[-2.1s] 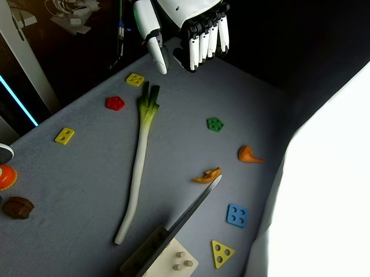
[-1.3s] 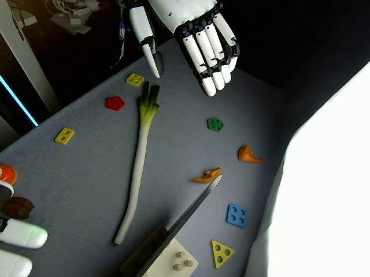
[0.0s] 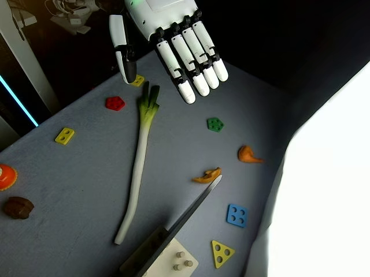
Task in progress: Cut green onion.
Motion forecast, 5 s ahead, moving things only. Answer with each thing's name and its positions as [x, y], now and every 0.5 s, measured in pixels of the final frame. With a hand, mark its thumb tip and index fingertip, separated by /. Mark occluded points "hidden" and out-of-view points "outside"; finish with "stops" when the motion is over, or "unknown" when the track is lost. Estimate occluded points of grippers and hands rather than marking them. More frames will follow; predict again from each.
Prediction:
large kitchen knife: [162, 246] [162, 246] [162, 246] [162, 246] [162, 246] [162, 246] [162, 246] [162, 246] [162, 246] [157, 244] [153, 243]
right robot hand: [129, 83]/[191, 103] [124, 89]/[168, 116] [108, 87]/[157, 112] [106, 100]/[159, 117] [94, 111]/[144, 127] [98, 113]/[145, 125] [101, 114]/[146, 122] [98, 111]/[143, 122] [101, 114]/[145, 123] [102, 115]/[145, 124] [103, 116]/[145, 126]

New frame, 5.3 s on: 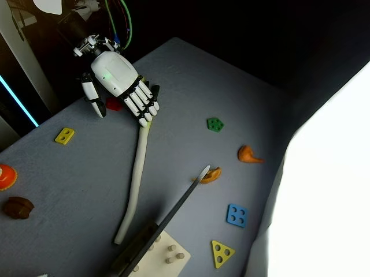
large kitchen knife: [150, 242] [158, 245] [161, 243] [135, 229] [123, 212] [119, 194] [120, 184] [117, 187] [113, 194] [108, 204] [102, 215]
wooden peg board: [151, 261] [155, 266] [158, 269] stops
left robot hand: outside outside outside [87, 267]/[110, 276] [83, 244]/[110, 271] [86, 217]/[110, 244] [98, 197]/[116, 224] [92, 202]/[111, 229] [82, 212]/[103, 238] [72, 225]/[95, 254] [62, 239]/[88, 270]

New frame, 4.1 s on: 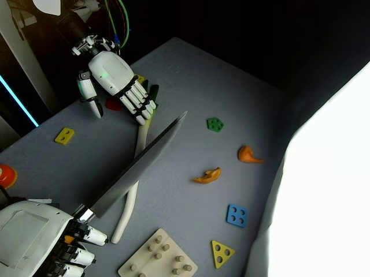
large kitchen knife: [112, 196] [106, 206] [101, 217] [99, 233] [120, 241] [138, 242] [150, 244] [156, 245] [159, 245] [161, 246] [162, 247]
left robot hand: [80, 214]/[102, 240] [70, 228]/[94, 257] [60, 242]/[86, 274] [53, 269]/[81, 276] [69, 276]/[95, 276] outside outside outside outside outside outside
right robot hand: [101, 118]/[143, 125] [101, 118]/[143, 125] [101, 119]/[143, 125] [100, 119]/[143, 125] [100, 120]/[143, 126] [99, 124]/[146, 133] [101, 124]/[151, 137] [104, 123]/[157, 138] [109, 122]/[163, 136] [112, 121]/[167, 135] [111, 120]/[166, 135]

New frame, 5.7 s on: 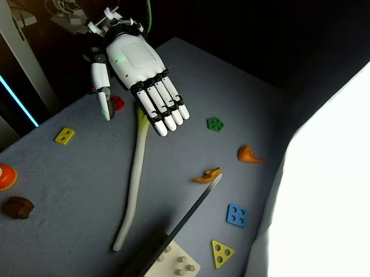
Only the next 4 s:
left robot hand: outside outside outside outside outside outside [36, 244]/[98, 271] [26, 210]/[59, 252] [29, 189]/[25, 235]
right robot hand: [109, 120]/[164, 136] [109, 120]/[164, 136] [109, 120]/[164, 136] [109, 120]/[164, 136] [109, 120]/[163, 136] [106, 119]/[161, 136] [94, 117]/[150, 136] [80, 112]/[130, 128] [79, 111]/[113, 114]

